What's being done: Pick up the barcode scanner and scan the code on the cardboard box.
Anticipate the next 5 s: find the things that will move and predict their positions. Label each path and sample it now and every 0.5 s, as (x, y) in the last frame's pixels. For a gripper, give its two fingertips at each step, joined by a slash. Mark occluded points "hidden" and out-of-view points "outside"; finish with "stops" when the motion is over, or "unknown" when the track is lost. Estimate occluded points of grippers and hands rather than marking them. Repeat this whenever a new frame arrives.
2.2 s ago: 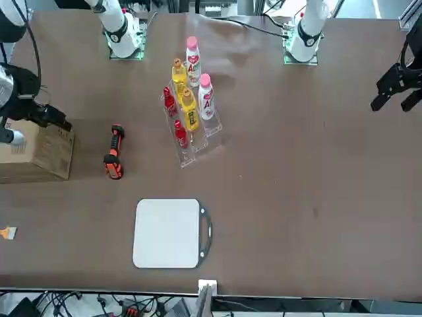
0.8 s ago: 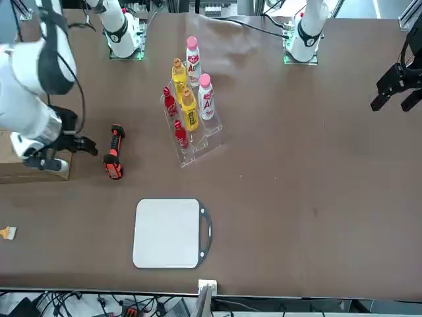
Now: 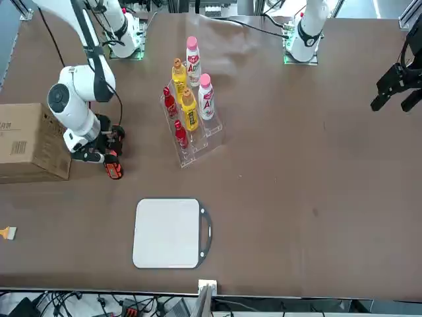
orange and black barcode scanner: (115, 153) (115, 153) (115, 153) (115, 153) (115, 153) (111, 151) (96, 146) (52, 131) (24, 121) (14, 116) (12, 115)
left gripper: (119, 154)/(120, 137) (120, 155)/(121, 139) (122, 155)/(123, 141) (124, 156)/(124, 145) (122, 155)/(123, 149) (118, 154)/(118, 147) (104, 149)/(105, 143) (62, 137)/(64, 129) (36, 129)/(37, 121) (25, 125)/(26, 118) (22, 124)/(23, 119)

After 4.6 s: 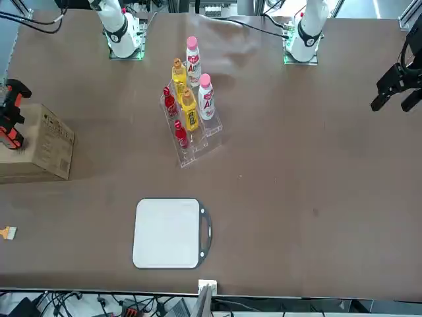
orange and black barcode scanner: (11, 114) (12, 116) (11, 117) (11, 118) (17, 119) (40, 122) (83, 133) (110, 139) (119, 141) stops
left gripper: (22, 124)/(24, 118) (22, 125)/(23, 119) (21, 126)/(23, 120) (21, 127)/(22, 121) (28, 127)/(29, 121) (50, 130)/(52, 123) (91, 139)/(92, 131) (117, 143)/(118, 136) (126, 144)/(127, 138) (128, 146)/(129, 138) (128, 148)/(129, 137)

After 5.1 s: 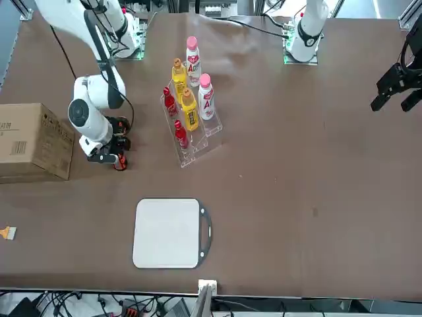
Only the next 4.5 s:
left gripper: (129, 149)/(129, 137) (118, 142)/(117, 131) (93, 130)/(93, 121) (67, 118)/(69, 111) (54, 118)/(56, 112) (45, 123)/(47, 116) (45, 122)/(47, 116) (45, 121)/(48, 114) (49, 121)/(51, 115) (51, 122)/(53, 115)

